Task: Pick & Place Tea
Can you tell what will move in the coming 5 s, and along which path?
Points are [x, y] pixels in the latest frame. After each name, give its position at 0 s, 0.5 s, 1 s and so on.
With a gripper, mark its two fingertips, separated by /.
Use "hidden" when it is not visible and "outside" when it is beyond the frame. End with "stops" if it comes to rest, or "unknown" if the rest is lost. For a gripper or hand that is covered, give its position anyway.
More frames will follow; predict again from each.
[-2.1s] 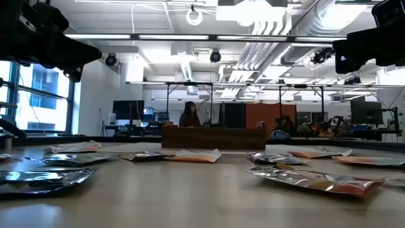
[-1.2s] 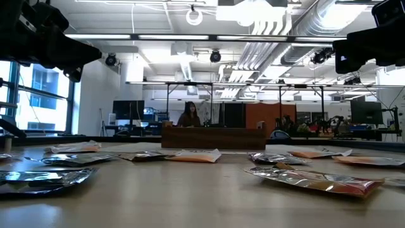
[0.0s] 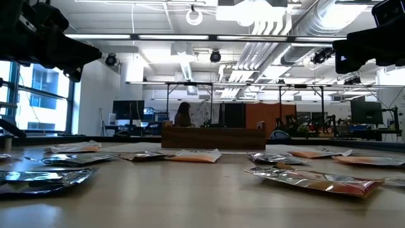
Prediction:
robot's left gripper: [101, 56]/[99, 54] [101, 56]/[99, 54] [101, 56]/[99, 54] [101, 56]/[99, 54] [104, 44]/[102, 41] [108, 42]/[107, 38] [107, 62]/[109, 56] [89, 102]/[93, 100] [95, 118]/[100, 118] [90, 137]/[93, 138] [92, 152]/[94, 153]
robot's right gripper: [347, 38]/[334, 45] [347, 38]/[334, 45] [347, 38]/[334, 45] [346, 33]/[333, 39] [343, 5]/[331, 17] [336, 11]/[326, 19] outside/[327, 9] [325, 11]/[319, 20] [294, 7]/[294, 14] [251, 53]/[253, 58] [246, 55]/[247, 60]

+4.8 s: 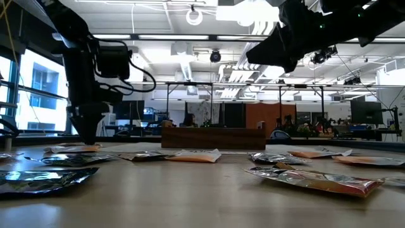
orange and white tea packet: [81, 146] [90, 142] [116, 118] [181, 97] [193, 109] [190, 118] [186, 124] [186, 129] [186, 130] [186, 130] hidden
robot's left gripper: [86, 147]/[90, 150] [94, 149]/[94, 149] [128, 119]/[128, 119] [183, 102]/[183, 102] [189, 108]/[192, 107] [178, 114]/[182, 114] [177, 111]/[183, 110] [177, 106]/[180, 105] [154, 59]/[156, 59] [144, 61]/[146, 61] [140, 62]/[141, 62]
robot's right gripper: [246, 55]/[247, 60] [242, 42]/[244, 47] [241, 46]/[243, 50] [241, 44]/[243, 49] [241, 45]/[243, 49] [241, 44]/[242, 48] [241, 44]/[242, 48] [242, 49]/[243, 52] [214, 55]/[215, 58] [185, 113]/[189, 116] [181, 131]/[184, 133]

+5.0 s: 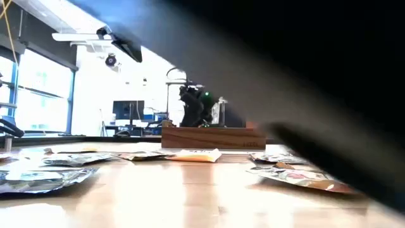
robot's right gripper: [181, 131]/[184, 133] [186, 137]/[190, 139] [188, 140]/[189, 139] [192, 115]/[192, 115] [190, 127]/[188, 127] [191, 139]/[188, 140] [189, 138]/[188, 138] [188, 126]/[187, 125] [178, 132]/[180, 135] [177, 135]/[181, 137] [175, 127]/[179, 128]

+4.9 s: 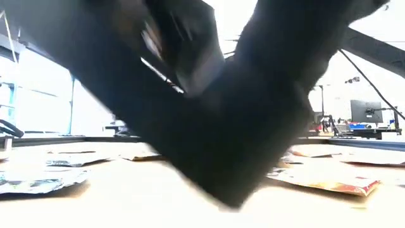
robot's left gripper: [139, 65]/[141, 65] [139, 65]/[141, 65] [139, 65]/[141, 65] [140, 66]/[142, 66] [176, 96]/[176, 96] [184, 126]/[190, 122] [177, 138]/[185, 136] [171, 143]/[179, 142] [166, 146]/[167, 146] [166, 124]/[166, 124] [182, 96]/[182, 96]
robot's right gripper: [176, 134]/[180, 136] [191, 123]/[192, 123] [192, 131]/[192, 131] [191, 103]/[191, 103] [240, 61]/[240, 61] [259, 73]/[259, 73] stops

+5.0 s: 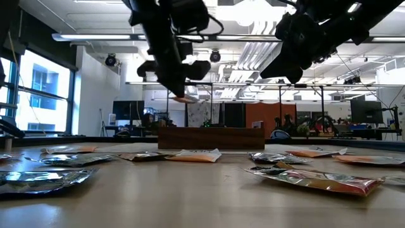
orange and white tea packet: [185, 99] [183, 110] [180, 121] [178, 130] stops
orange and white tea packet: [69, 149] [69, 149] [69, 149] [69, 149] [69, 149] [69, 149] [69, 149] [79, 142] [101, 123] [123, 103] [143, 104]
robot's left gripper: [182, 96]/[182, 96] [177, 116]/[177, 116] [169, 123]/[174, 123] [168, 99]/[174, 100] [106, 78]/[112, 81] [33, 116]/[40, 118] [38, 145]/[48, 143] [40, 152]/[50, 151] [36, 158]/[37, 158] [99, 103]/[99, 103] [172, 70]/[172, 70]
robot's right gripper: [261, 76]/[260, 76] [261, 71]/[261, 71] [261, 71]/[261, 71] [261, 71]/[261, 71] [259, 64]/[259, 64] [255, 53]/[255, 53] [255, 53]/[255, 53] [255, 53]/[255, 53] [255, 53]/[255, 53] [255, 51]/[255, 51] [251, 42]/[251, 42]

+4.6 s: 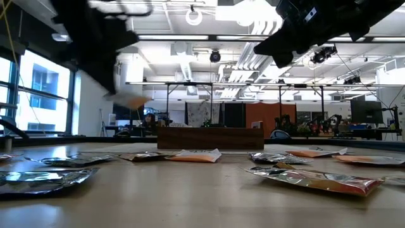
orange and white tea packet: [128, 99] [147, 106] [165, 112] [177, 118] [179, 124] [180, 125] [180, 125] [180, 125] [180, 125] [180, 126] [178, 128]
robot's left gripper: [118, 91]/[118, 91] [171, 76]/[171, 76] [173, 103]/[173, 103] [174, 105]/[173, 108] [184, 100]/[184, 105] [149, 89]/[149, 89] [145, 81]/[145, 81] stops
robot's right gripper: [254, 49]/[254, 49] [251, 42]/[251, 42] [251, 42]/[251, 42] [252, 43]/[252, 43] [252, 44]/[250, 46] [239, 73]/[239, 74] [200, 121]/[200, 121] [186, 116]/[186, 116] [183, 98]/[183, 98] [187, 114]/[187, 114] [188, 125]/[188, 125]

